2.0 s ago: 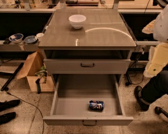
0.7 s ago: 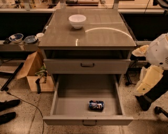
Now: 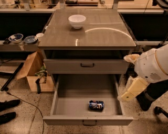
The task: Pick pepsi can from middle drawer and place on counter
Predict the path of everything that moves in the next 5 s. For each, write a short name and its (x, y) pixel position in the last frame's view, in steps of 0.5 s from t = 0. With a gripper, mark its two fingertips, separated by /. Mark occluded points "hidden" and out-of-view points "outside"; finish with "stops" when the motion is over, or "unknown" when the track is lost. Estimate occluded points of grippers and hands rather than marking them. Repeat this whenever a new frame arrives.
robot gripper: (124, 58)/(119, 99) (118, 58)/(111, 97) (118, 57)/(110, 97) (119, 55)/(110, 93) (120, 55)/(112, 91) (119, 59)/(112, 93) (118, 62)/(112, 95) (116, 61)/(110, 93) (113, 63)/(107, 94) (112, 69)/(109, 98) (110, 78)/(107, 105)

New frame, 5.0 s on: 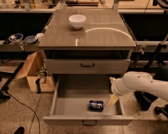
robot gripper: (110, 78)/(107, 105) (107, 82)/(105, 109) (104, 85)/(103, 112) (101, 88)/(100, 115) (98, 89)/(98, 115) (96, 88)/(96, 113) (94, 88)/(94, 112) (96, 89)/(95, 112) (98, 90)/(97, 112) (99, 92)/(98, 111) (98, 97)/(97, 107)

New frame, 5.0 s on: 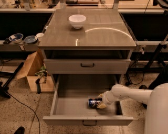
blue pepsi can: (96, 103) (96, 103) (95, 102) (95, 101) (93, 96) (93, 89) (93, 83) (93, 78) (93, 68) (95, 62) (94, 57)
robot gripper: (98, 97)/(97, 107) (98, 97)/(97, 107) (98, 96)/(97, 106) (97, 95)/(97, 106) (96, 90)/(96, 101) (95, 83)/(95, 94) (96, 77)/(96, 89) (96, 72)/(96, 84) (97, 62)/(96, 74) (99, 56)/(99, 68) (99, 50)/(99, 63)

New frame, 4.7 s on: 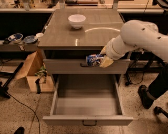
blue pepsi can: (96, 60) (94, 55) (91, 50) (90, 46) (92, 42) (91, 38) (91, 37) (91, 37) (91, 36) (91, 36) (92, 34)
robot gripper: (100, 53)/(100, 66) (98, 48)/(98, 61) (95, 43)/(96, 56) (94, 39)/(94, 52) (95, 35)/(95, 48) (95, 30)/(95, 44) (95, 29)/(94, 43) (94, 29)/(94, 43) (95, 29)/(94, 42) (95, 28)/(94, 42) (96, 27)/(95, 40)

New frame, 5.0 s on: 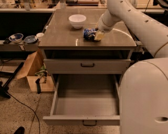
robot gripper: (96, 27)/(95, 40) (96, 22)/(96, 44) (96, 20)/(96, 45) (97, 20)/(97, 47) (100, 13)/(100, 41) (107, 5)/(106, 35) (119, 2)/(116, 32) (132, 0)/(126, 31) (137, 0)/(130, 31) (139, 0)/(131, 30) (144, 0)/(135, 26)

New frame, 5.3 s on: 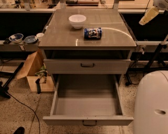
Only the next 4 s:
robot gripper: (148, 0)/(140, 24) (156, 0)/(147, 24) (163, 0)/(154, 30) (164, 3)/(154, 34) (164, 7)/(154, 37) (163, 12)/(155, 40) (162, 18)/(157, 43) (167, 16)/(160, 43) outside

